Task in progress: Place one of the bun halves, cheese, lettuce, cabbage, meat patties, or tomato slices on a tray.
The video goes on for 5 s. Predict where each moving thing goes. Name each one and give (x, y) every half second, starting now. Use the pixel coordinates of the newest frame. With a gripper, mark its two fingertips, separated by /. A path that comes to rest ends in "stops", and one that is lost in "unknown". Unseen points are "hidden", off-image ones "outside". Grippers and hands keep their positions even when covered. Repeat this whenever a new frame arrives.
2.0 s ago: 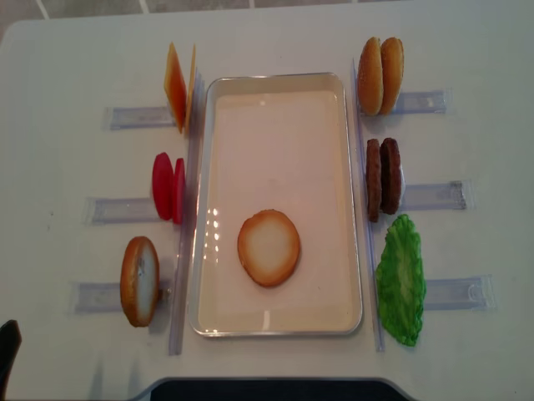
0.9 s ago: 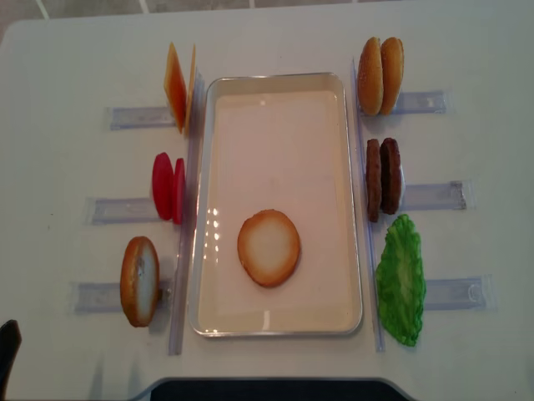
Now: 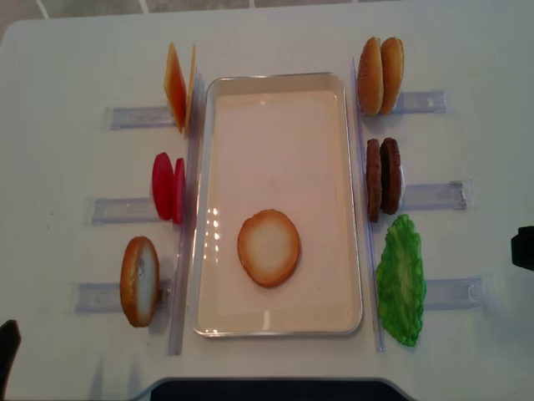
green lettuce leaf: (405, 274) (405, 274) (405, 274) (405, 274) (408, 275) (411, 275) (385, 275) (343, 274) (297, 274) (239, 281) (253, 238)
right gripper: (514, 253)/(532, 246) (467, 282)/(497, 275) (418, 270)/(451, 268) (392, 256)/(422, 258) (393, 255)/(415, 257) (399, 256)/(411, 256) (372, 259)/(381, 259) (327, 265)/(336, 263) (279, 274)/(288, 270) (229, 290)/(238, 282) (255, 232)/(260, 226)

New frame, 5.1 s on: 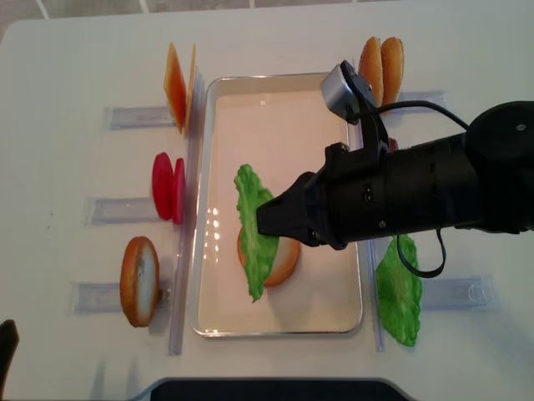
green lettuce leaf: (255, 231) (239, 255) (245, 253) (253, 243) (255, 240) (258, 240) (261, 240) (269, 243) (272, 246) stops
right gripper: (259, 223)/(264, 217) (247, 244)/(252, 238) (253, 243)/(257, 238) (259, 235)/(263, 230) (263, 231)/(268, 227) (270, 231)/(274, 227) (270, 231)/(278, 227) (270, 232)/(282, 220) (284, 213)/(282, 175) (300, 182)/(292, 134) (305, 174)/(299, 126)

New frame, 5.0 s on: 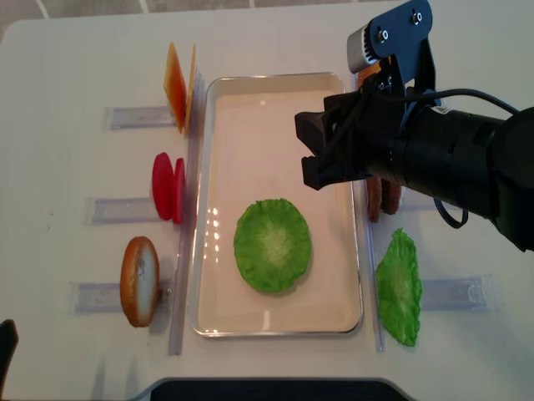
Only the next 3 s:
right gripper: (305, 174)/(299, 126) (339, 151)/(333, 117) (466, 160)/(476, 140) outside outside outside outside

